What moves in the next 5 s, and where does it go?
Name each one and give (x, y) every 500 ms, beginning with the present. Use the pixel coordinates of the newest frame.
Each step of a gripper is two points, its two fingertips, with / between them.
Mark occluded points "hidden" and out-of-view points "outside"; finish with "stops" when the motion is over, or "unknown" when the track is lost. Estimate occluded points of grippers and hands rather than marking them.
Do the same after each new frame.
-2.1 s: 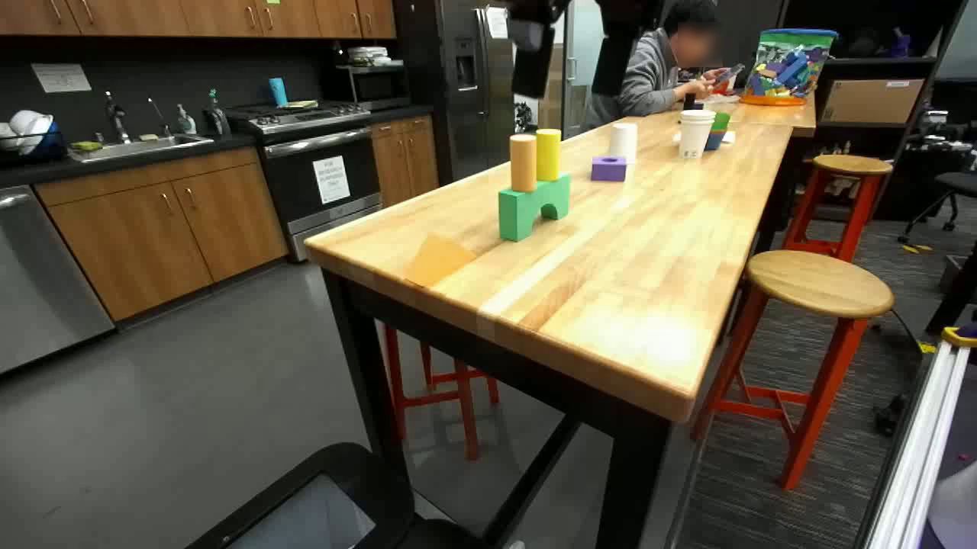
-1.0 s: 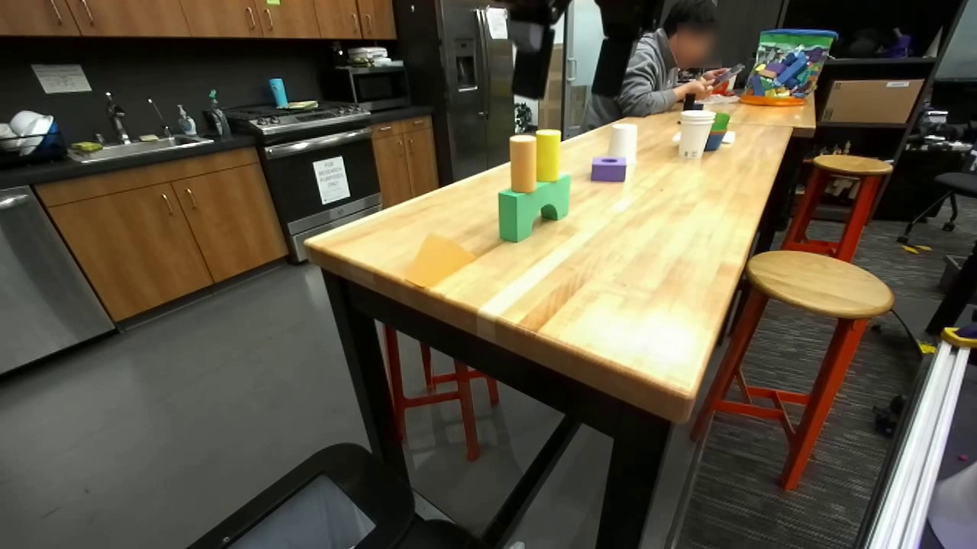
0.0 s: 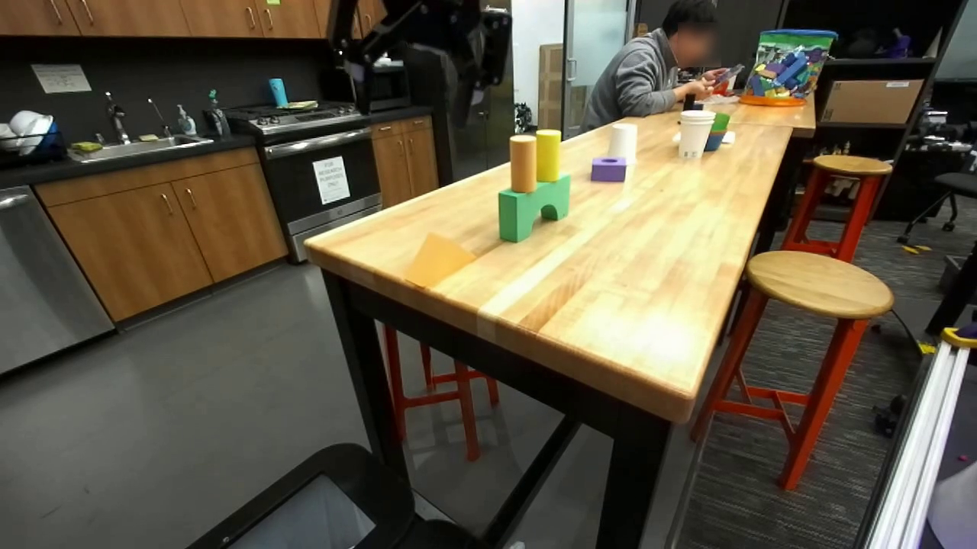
gripper: (452, 129)/(365, 116) (385, 132)/(293, 112) (339, 133)/(248, 105) (315, 158)/(231, 129) (309, 172)/(226, 142) (320, 187)/(239, 159) (347, 193)/(268, 166) (366, 199)/(288, 173) (377, 215)/(302, 187) (388, 228)/(314, 200) (405, 226)/(330, 199)

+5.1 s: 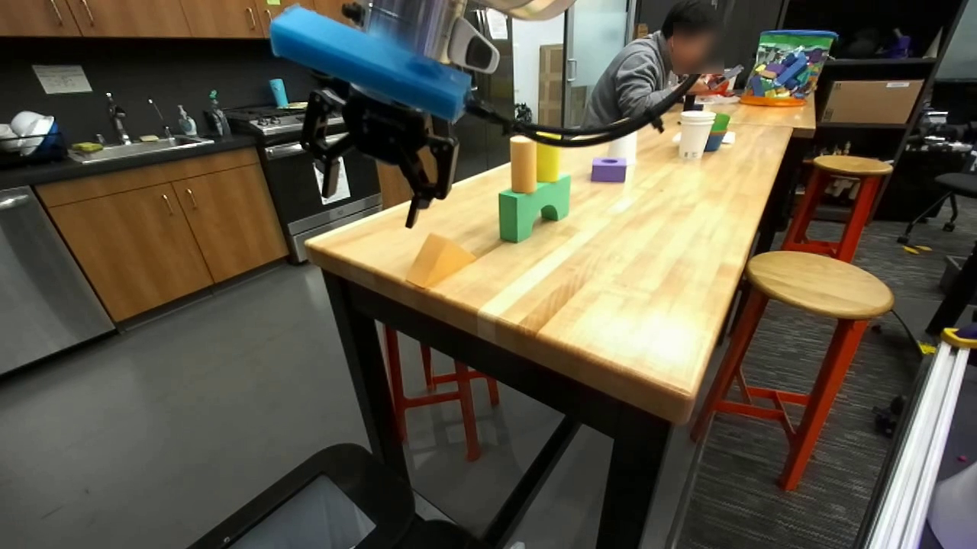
gripper: (406, 225)/(330, 198) (407, 228)/(331, 201) (407, 228)/(332, 202) (432, 239)/(361, 215) (455, 247)/(388, 225) (461, 243)/(396, 220) (464, 237)/(400, 217) (453, 231)/(390, 214) (452, 236)/(390, 219) (455, 243)/(395, 226) (458, 249)/(398, 232)

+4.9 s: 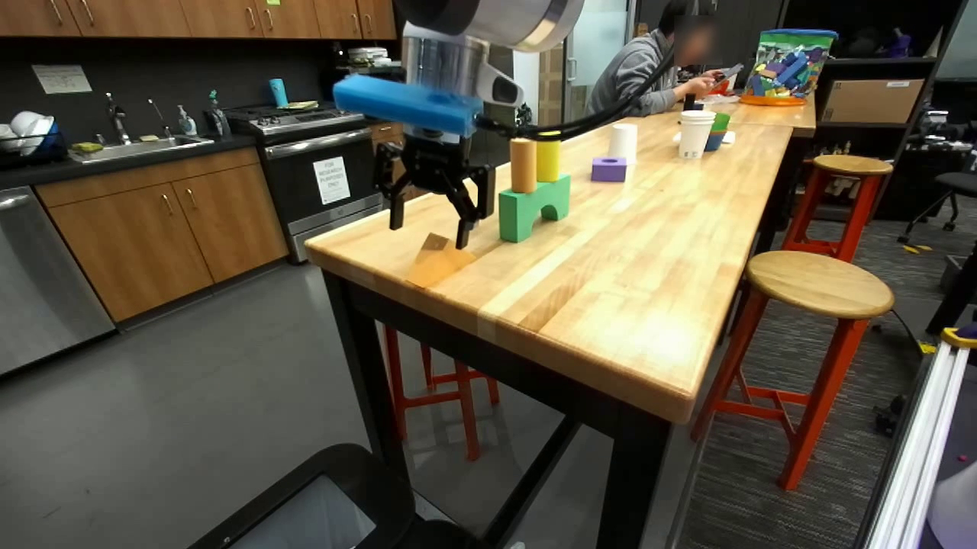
gripper: (458, 248)/(397, 230) (456, 255)/(398, 234) (461, 263)/(405, 241) (478, 250)/(422, 232) (466, 233)/(407, 218) (464, 231)/(405, 216) (465, 234)/(406, 219) (467, 239)/(408, 225) (470, 246)/(412, 232) stops

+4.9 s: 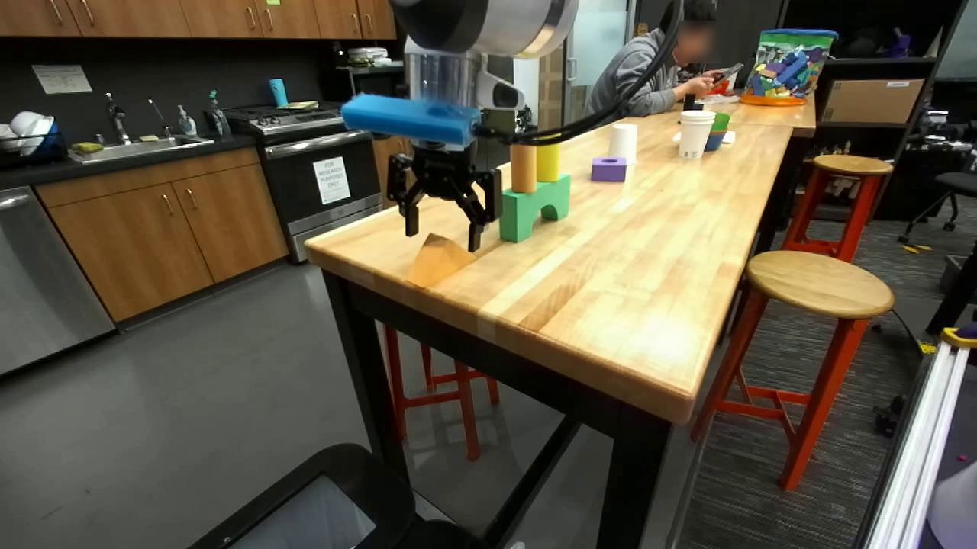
orange triangular block: (438, 259) (438, 259) (438, 259) (438, 259) (438, 259) (438, 259) (438, 259) (440, 263) (441, 264) (439, 258) (450, 242)
gripper: (470, 251)/(414, 237) (470, 251)/(414, 236) (470, 252)/(414, 237) (470, 259)/(415, 243) (471, 267)/(418, 250) (476, 262)/(425, 244) (473, 250)/(423, 233) (460, 254)/(432, 244) (457, 254)/(434, 246) (448, 247)/(424, 239) (450, 236)/(425, 227)

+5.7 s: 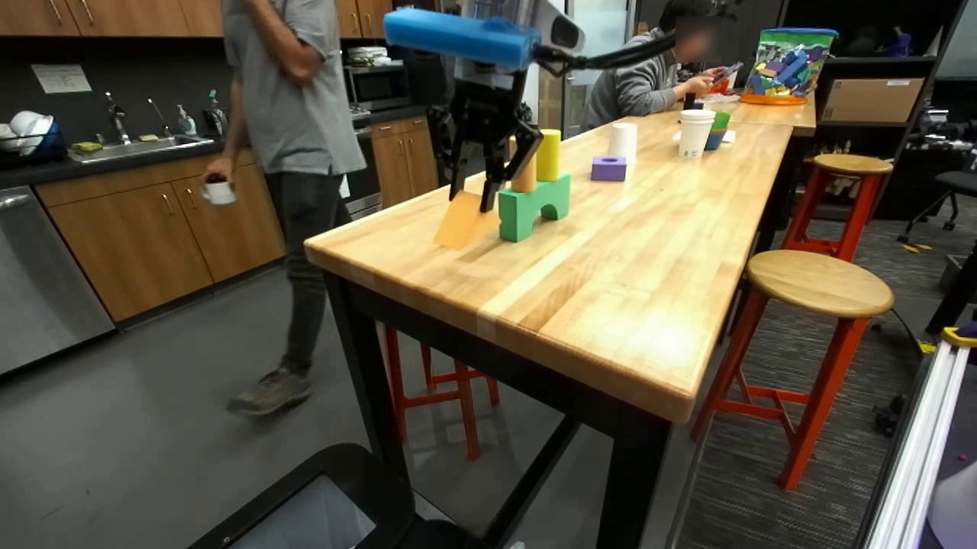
orange triangular block: (464, 221) (479, 182) (495, 162) (496, 134) (497, 106) (508, 100) (523, 103) (551, 101) (564, 95) (557, 96) (550, 97)
gripper: (483, 213)/(456, 204) (497, 173)/(468, 165) (512, 153)/(484, 145) (516, 134)/(488, 126) (518, 99)/(489, 90) (527, 87)/(498, 78) (542, 93)/(514, 85) (578, 96)/(551, 88) (579, 76)/(553, 68) (571, 68)/(545, 59) (568, 83)/(542, 78)

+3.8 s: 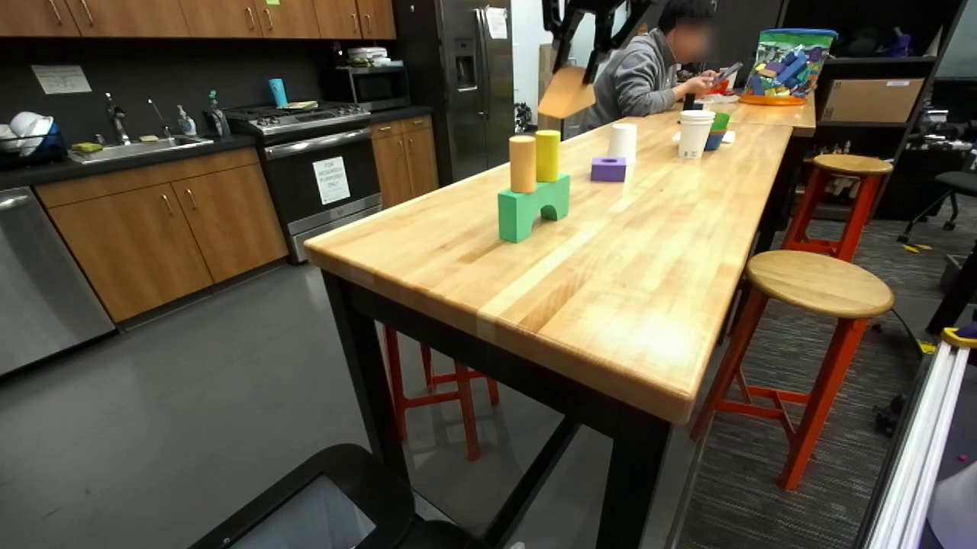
orange triangular block: (566, 95) (560, 96) (553, 97) (546, 97) (540, 95) (536, 93) (534, 91) (529, 91) (523, 86) stops
gripper: (584, 86)/(558, 78) (572, 68)/(546, 59) (571, 76)/(545, 69) (562, 88)/(535, 83) (556, 84)/(529, 79) (559, 88)/(532, 83) (557, 90)/(530, 85) (545, 80)/(520, 75) (539, 77)/(514, 71) stops

